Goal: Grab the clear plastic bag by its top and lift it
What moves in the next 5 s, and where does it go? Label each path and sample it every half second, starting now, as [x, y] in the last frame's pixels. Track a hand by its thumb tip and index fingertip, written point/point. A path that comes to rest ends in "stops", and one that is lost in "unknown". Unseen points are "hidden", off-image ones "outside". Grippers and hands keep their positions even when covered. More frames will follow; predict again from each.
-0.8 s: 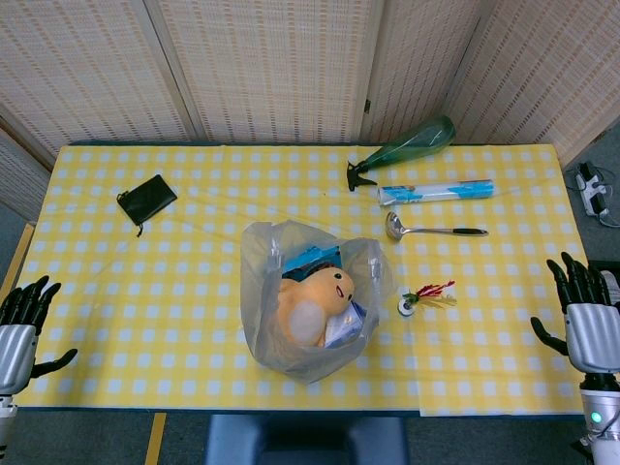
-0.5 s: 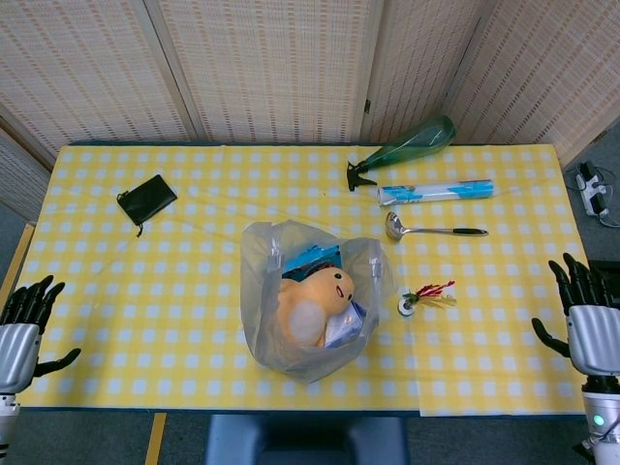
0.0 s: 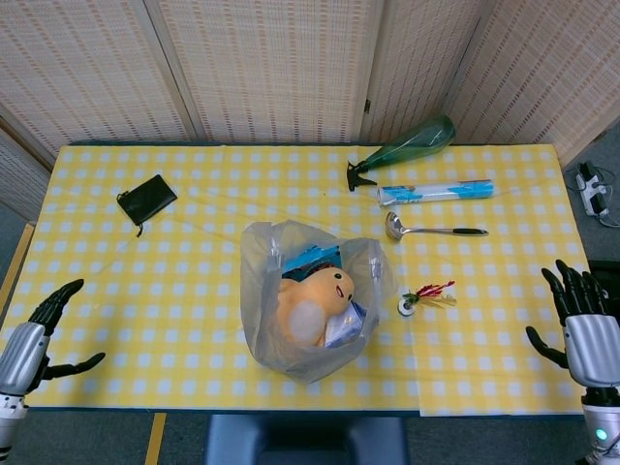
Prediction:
filled clear plastic bag: [313, 300] [313, 300] [313, 300] [313, 300] [313, 301] [313, 301] [314, 304] [314, 310] [317, 311] stops
left robot hand: [105, 355]/[83, 281] [126, 364]/[122, 270] [170, 353]/[172, 258] [219, 349]/[233, 256] [250, 356]/[275, 264] [278, 363]/[313, 270] [293, 369]/[326, 268] [317, 389]/[359, 298] [329, 379]/[374, 301] [338, 356]/[387, 299] [352, 342]/[408, 305]
right robot hand: [528, 328]/[542, 269] [518, 336]/[529, 277] [525, 346]/[537, 287] [538, 352]/[552, 293] [540, 353]/[556, 294] [544, 355]/[562, 294] [546, 355]/[565, 295] [558, 361]/[580, 302] [565, 362]/[589, 302] [571, 357]/[600, 298] [579, 354]/[611, 297]

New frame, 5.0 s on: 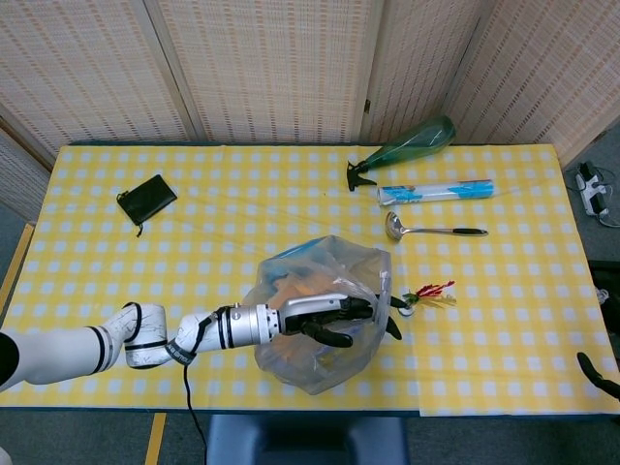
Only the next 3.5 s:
filled clear plastic bag: [321, 311] [322, 311] [321, 311] [313, 307] [307, 306] [300, 303] [274, 275] [250, 248]
left robot hand: [352, 342]/[408, 305] [356, 346]/[418, 298] [364, 365]/[410, 312] [371, 350]/[395, 310] [352, 310]/[366, 295] [313, 292]/[331, 277] [281, 248]/[306, 227] [258, 207]/[287, 181]
right robot hand: [579, 354]/[611, 297] [586, 356]/[618, 299] [589, 357]/[618, 301] [588, 358]/[618, 301] [583, 358]/[613, 300] [565, 354]/[590, 294] [559, 352]/[582, 292] [557, 351]/[579, 291]

